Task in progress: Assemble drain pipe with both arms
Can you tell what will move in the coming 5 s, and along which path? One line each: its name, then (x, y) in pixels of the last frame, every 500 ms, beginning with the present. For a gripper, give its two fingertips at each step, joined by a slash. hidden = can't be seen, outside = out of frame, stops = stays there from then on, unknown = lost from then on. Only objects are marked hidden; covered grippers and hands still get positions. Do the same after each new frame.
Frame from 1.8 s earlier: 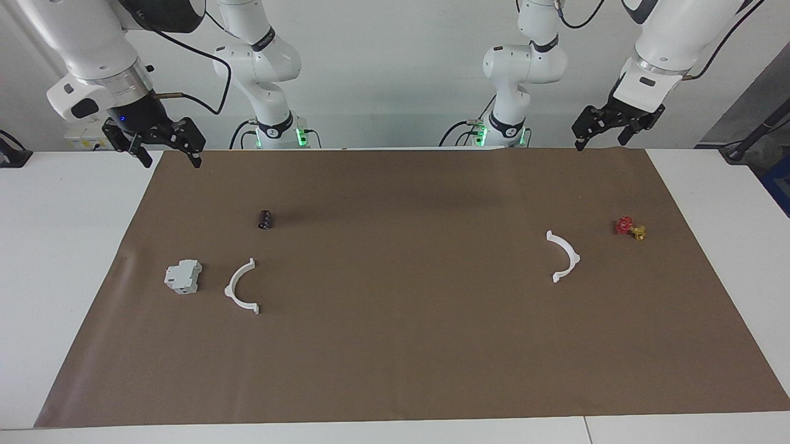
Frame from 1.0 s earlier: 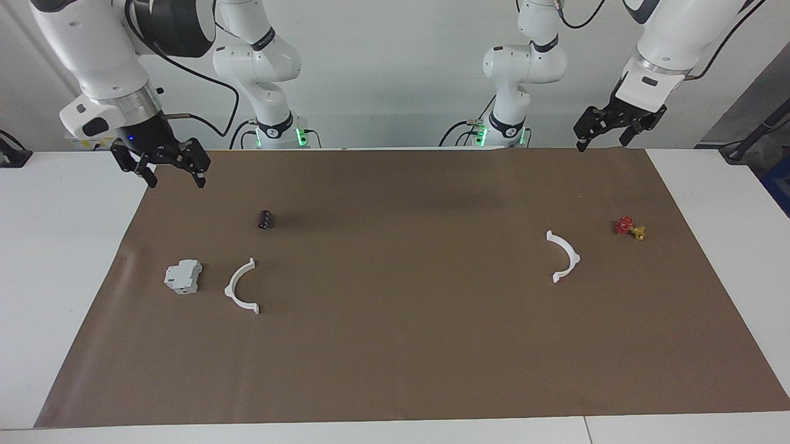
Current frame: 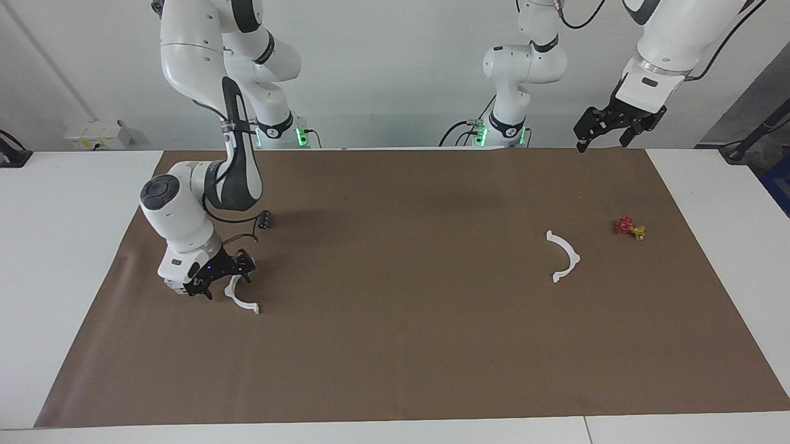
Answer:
white half-ring pipe clamp: (241, 286) (241, 286) (246, 283) (321, 269) (386, 256) (396, 255) stops
robot's left gripper: (585, 147)/(625, 141) (586, 147)/(625, 141) (586, 148)/(625, 141) (586, 149)/(626, 143) (586, 151)/(625, 145) (586, 156)/(625, 150) (582, 168)/(620, 162) (574, 194)/(610, 189) (568, 239)/(602, 234) (581, 249)/(615, 246) (561, 265)/(591, 260)
robot's right gripper: (211, 296)/(247, 281) (215, 293)/(244, 281) (227, 294)/(235, 291) (290, 280)/(298, 279) (367, 255)/(375, 255) (381, 256)/(389, 256) (381, 255)/(388, 256) (372, 253)/(398, 254) (301, 243)/(339, 243) (218, 211)/(259, 212) (172, 201)/(213, 202)

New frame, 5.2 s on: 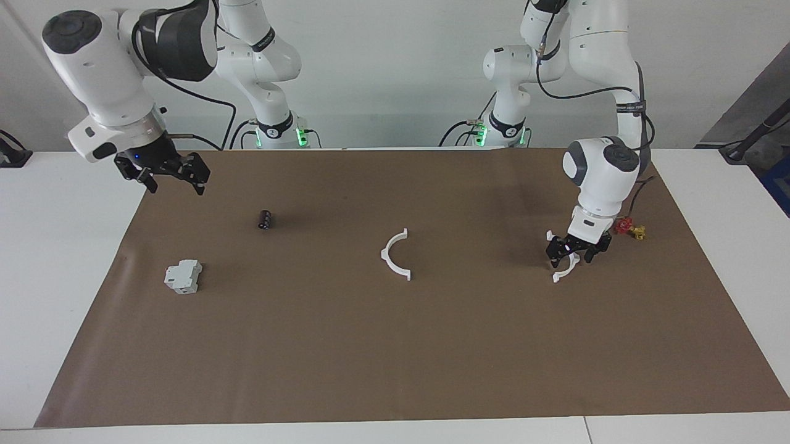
white half-ring pipe clamp: (564, 257) (564, 257) (563, 258) (556, 263) (531, 264) (472, 261) (426, 253) (429, 254) (434, 256) (431, 258) (428, 257)
robot's left gripper: (559, 265)/(589, 260) (561, 264)/(591, 259) (564, 265)/(585, 261) (569, 265)/(576, 263) (518, 268)/(525, 266) (470, 259)/(477, 257) (435, 255)/(442, 254) (440, 256)/(447, 255) (443, 259)/(450, 258) (439, 261)/(447, 260) (435, 259)/(443, 258)
robot's right gripper: (158, 193)/(202, 195) (147, 161)/(193, 163) (159, 162)/(205, 163) stops

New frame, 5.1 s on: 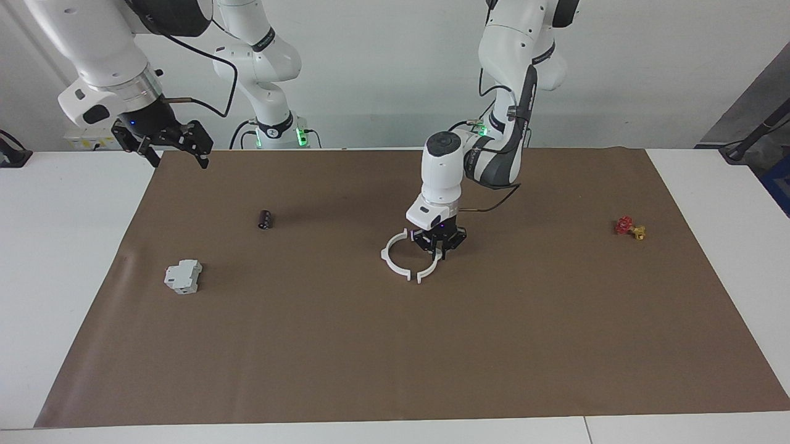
robot's left gripper: (434, 258)/(441, 258) (432, 257)/(439, 256) (429, 257)/(436, 256) (429, 256)/(436, 256) (416, 254)/(447, 253) (419, 255)/(452, 253) (485, 245)/(521, 237) (579, 226)/(616, 217) (593, 204)/(631, 195) (587, 181)/(623, 172) (602, 164)/(641, 159)

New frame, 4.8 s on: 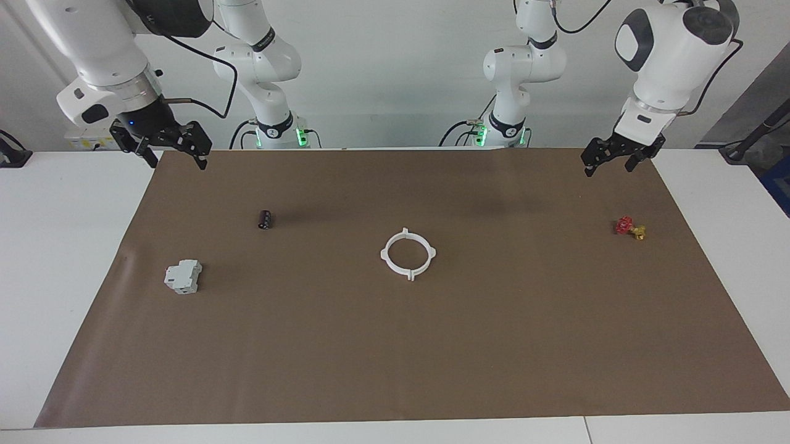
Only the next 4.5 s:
robot's left gripper: (594, 172)/(631, 166) (596, 159)/(636, 155) (593, 157)/(633, 153) (591, 156)/(632, 153) (592, 156)/(633, 153) (593, 156)/(634, 153) (592, 156)/(633, 152) (597, 155)/(638, 151) (603, 161)/(643, 156) (616, 168)/(658, 162)

